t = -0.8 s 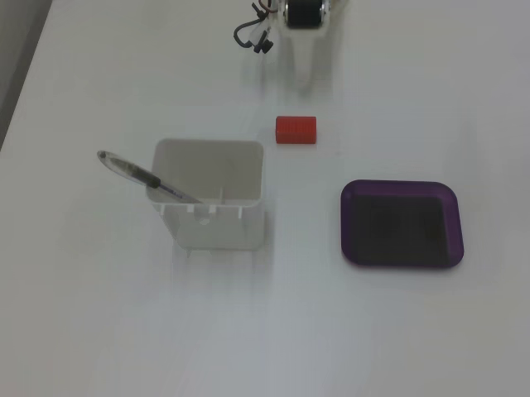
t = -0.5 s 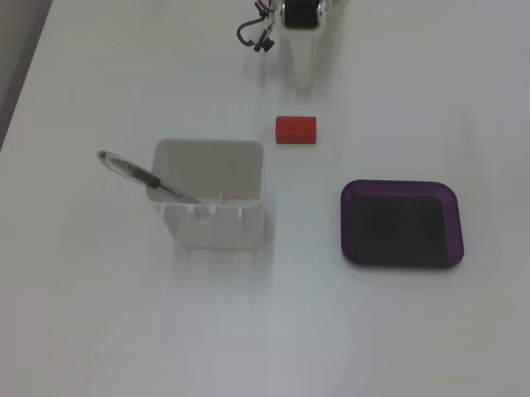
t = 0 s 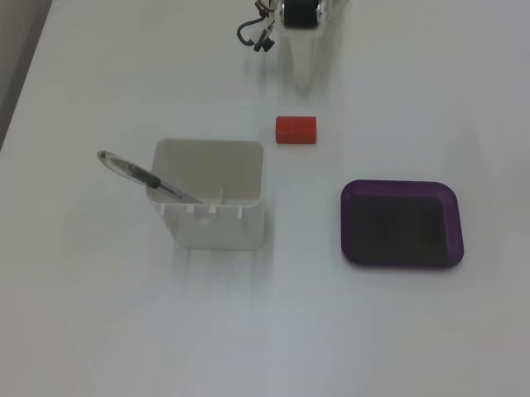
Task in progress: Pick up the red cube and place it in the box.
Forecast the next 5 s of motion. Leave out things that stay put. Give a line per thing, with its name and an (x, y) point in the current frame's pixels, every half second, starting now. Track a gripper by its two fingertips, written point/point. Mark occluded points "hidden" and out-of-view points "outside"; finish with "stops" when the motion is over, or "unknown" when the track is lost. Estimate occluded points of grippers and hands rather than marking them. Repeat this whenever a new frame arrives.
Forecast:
red block: (296, 130) (296, 130) (296, 130) (296, 130) (296, 130) (296, 130) (316, 114) (367, 75) (409, 58) (410, 135) (407, 190)
gripper: (302, 80)/(302, 80) (300, 83)/(300, 83) (273, 65)/(267, 70) (306, 93)/(305, 113) (305, 111)/(306, 133) (304, 113)/(306, 143) (288, 119)/(288, 134) (313, 106)/(315, 111) (441, 49)/(448, 51) (469, 138)/(474, 143) (398, 192)/(398, 197)

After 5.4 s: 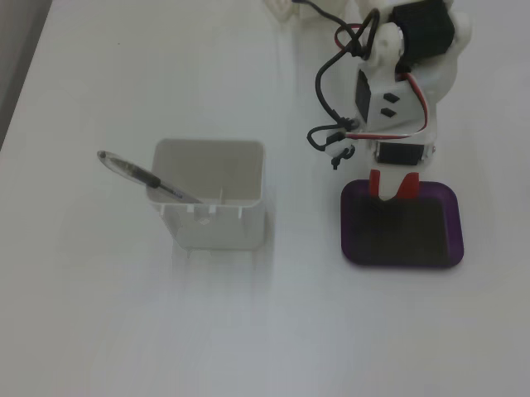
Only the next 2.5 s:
red block: (394, 184) (392, 189) (393, 195) (391, 199) stops
gripper: (388, 184)/(388, 190) (386, 186)/(386, 192) (387, 190)/(388, 200) (387, 190)/(390, 214) (395, 118)/(404, 142) (325, 43)/(331, 61)

